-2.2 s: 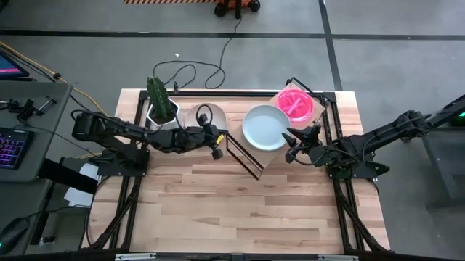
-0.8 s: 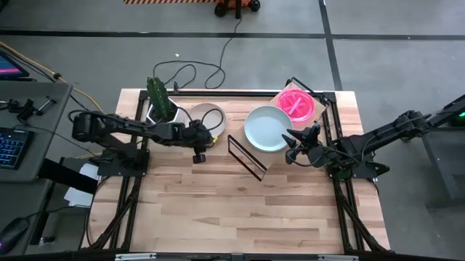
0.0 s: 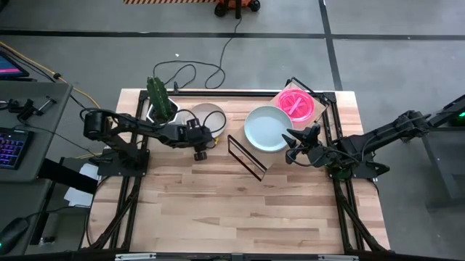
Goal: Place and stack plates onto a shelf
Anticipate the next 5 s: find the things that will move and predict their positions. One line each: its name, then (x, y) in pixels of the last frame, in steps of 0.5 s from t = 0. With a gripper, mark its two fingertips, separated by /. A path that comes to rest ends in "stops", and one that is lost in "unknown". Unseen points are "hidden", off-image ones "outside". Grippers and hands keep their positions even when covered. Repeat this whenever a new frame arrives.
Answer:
beige plate: (206, 121) (204, 123) (202, 143) (206, 152) (211, 131) (236, 117) (250, 120) (268, 127) stops
robot's left gripper: (205, 136)/(206, 142) (206, 141)/(206, 142) (203, 161)/(203, 161) (205, 172)/(205, 172) (211, 155)/(211, 155) (231, 142)/(231, 142) (240, 143)/(240, 143) (253, 146)/(253, 146) (254, 150)/(254, 151) (257, 138)/(254, 143) (243, 135)/(241, 140)
robot's right gripper: (282, 134)/(286, 131) (282, 134)/(286, 131) (282, 134)/(286, 131) (282, 134)/(286, 130) (280, 131)/(284, 127) (276, 140)/(278, 134) (279, 147)/(280, 141) (278, 149)/(280, 143) (278, 149)/(280, 143) (278, 149)/(280, 142) (278, 144)/(280, 138)

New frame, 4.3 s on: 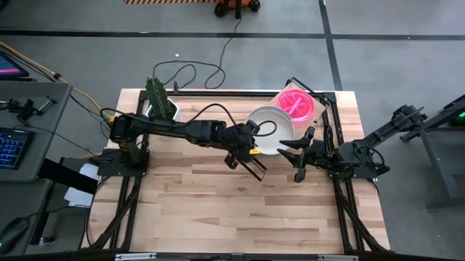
robot's left gripper: (257, 146)/(255, 149) (250, 128)/(248, 134) (228, 139)/(228, 140) (211, 140)/(211, 140) (211, 139)/(211, 139) (201, 136)/(201, 136) (199, 141)/(199, 141) (183, 134)/(183, 134) (188, 137)/(188, 137) stops
robot's right gripper: (278, 149)/(280, 143) (277, 150)/(279, 144) (278, 142)/(281, 137) (283, 126)/(288, 122) (278, 132)/(281, 127) (277, 132)/(281, 128) (277, 132)/(281, 128) (277, 133)/(280, 128) (277, 133)/(280, 128) (277, 133)/(280, 128) (287, 130)/(287, 130)

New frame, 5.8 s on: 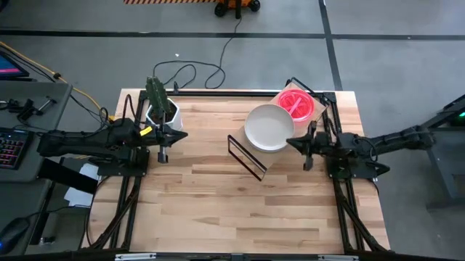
robot's left gripper: (188, 134)/(188, 134) (188, 135)/(188, 135) (188, 135)/(188, 135) (188, 135)/(188, 135) (188, 142)/(188, 142) (186, 147)/(186, 147) (187, 151)/(187, 151) stops
robot's right gripper: (286, 141)/(286, 141) (294, 139)/(294, 139) (293, 148)/(293, 148) (291, 153)/(291, 153) stops

